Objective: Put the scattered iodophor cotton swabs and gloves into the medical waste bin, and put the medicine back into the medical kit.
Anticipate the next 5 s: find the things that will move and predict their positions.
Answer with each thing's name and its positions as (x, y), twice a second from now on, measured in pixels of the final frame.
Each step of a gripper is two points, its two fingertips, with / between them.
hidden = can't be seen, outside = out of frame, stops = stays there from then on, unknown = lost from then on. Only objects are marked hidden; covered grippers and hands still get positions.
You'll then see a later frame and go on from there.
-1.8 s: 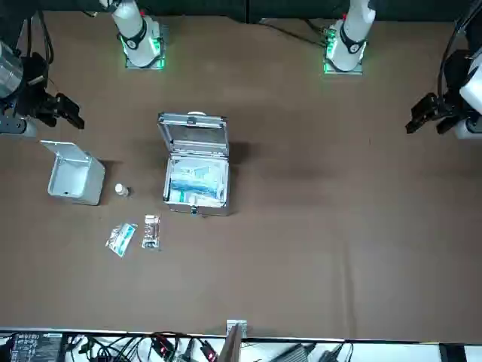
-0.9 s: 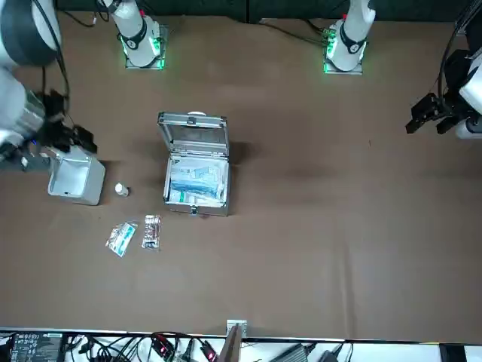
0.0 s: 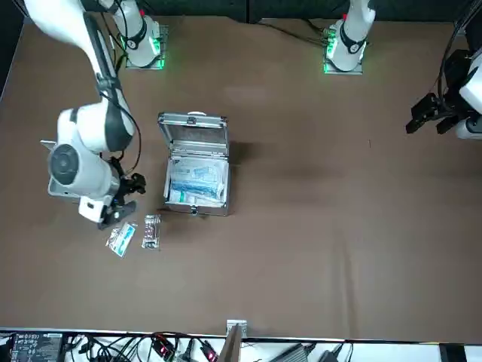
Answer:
left gripper: (145, 183)/(141, 192) (143, 194)/(136, 200) (141, 205)/(131, 208) (140, 216)/(126, 216) (137, 225)/(124, 223) (134, 228)/(123, 226) (130, 228)/(125, 227) (128, 228)/(124, 227) (125, 230)/(121, 229) (120, 227)/(116, 227) (108, 215)/(104, 216)

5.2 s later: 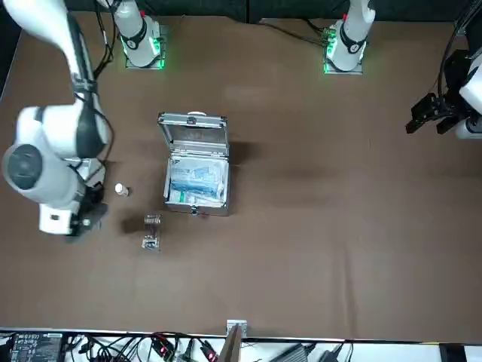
blue and white glove packet: hidden (60, 188) (60, 180) (60, 173) (71, 177) (79, 182) hidden hidden hidden hidden (79, 182)
left gripper: (98, 207)/(95, 209) (68, 183)/(66, 186) (68, 176)/(66, 179) (68, 169)/(66, 173) (79, 169)/(68, 178) (103, 183)/(86, 192) (132, 206)/(120, 207) (153, 218)/(142, 218) (157, 227)/(145, 225) (156, 236)/(143, 231) (157, 241)/(143, 235)

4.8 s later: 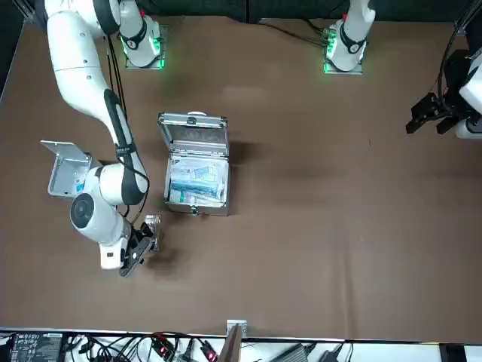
clear packet of iodophor swabs: (151, 232) (151, 232) (151, 232) (151, 232) (150, 232) (149, 231) (147, 228) (146, 231) (145, 233) (123, 235) (85, 212)
left gripper: (157, 240)/(143, 233) (157, 242)/(144, 237) (156, 241)/(146, 237) (154, 239)/(148, 237) (151, 239)/(146, 238) (148, 238)/(144, 237) (145, 237)/(141, 235) (143, 239)/(139, 236) (141, 241)/(137, 238) (118, 239)/(115, 236) (76, 217)/(75, 214)

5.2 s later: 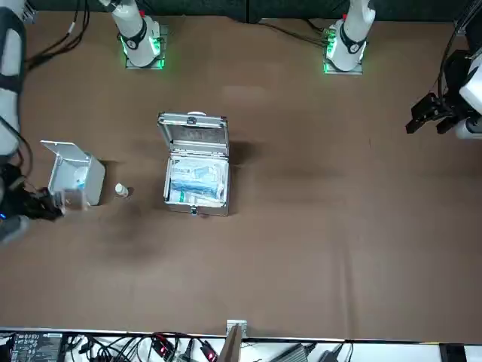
clear packet of iodophor swabs: (69, 200) (55, 169) (61, 170) (71, 187) (78, 185) hidden hidden hidden hidden hidden hidden
left gripper: (59, 207)/(58, 203) (44, 181)/(43, 185) (50, 178)/(48, 183) (59, 181)/(48, 189) (74, 185)/(53, 198) (118, 194)/(99, 205) (128, 192)/(112, 200) (129, 187)/(116, 193) (128, 187)/(117, 193) stops

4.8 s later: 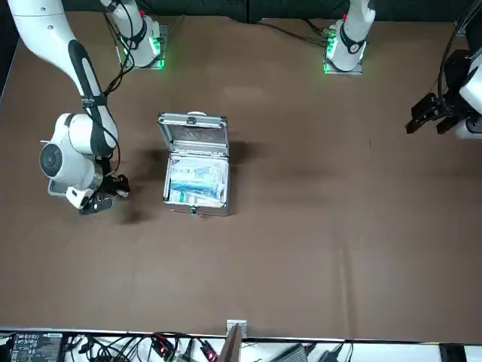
small white medicine bottle: (122, 191) (120, 196) (131, 212) (172, 213) (191, 205) (195, 199) (198, 193) (197, 196) stops
left gripper: (128, 189)/(119, 193) (126, 195)/(117, 199) (137, 210)/(127, 213) (176, 211)/(167, 213) (196, 204)/(187, 206) (199, 198)/(191, 200) (203, 191)/(195, 194) (204, 194)/(193, 196) (205, 199)/(190, 198) (204, 198)/(189, 195) (182, 189)/(174, 188)

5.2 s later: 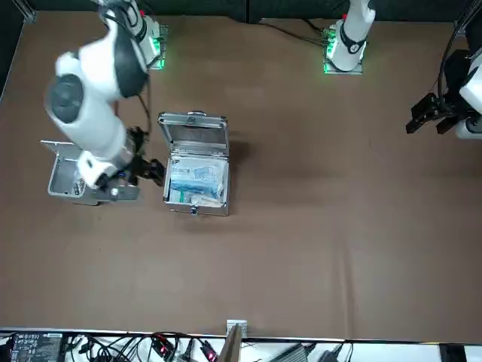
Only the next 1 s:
left gripper: (163, 182)/(157, 185) (112, 161)/(108, 166) (83, 144)/(78, 149)

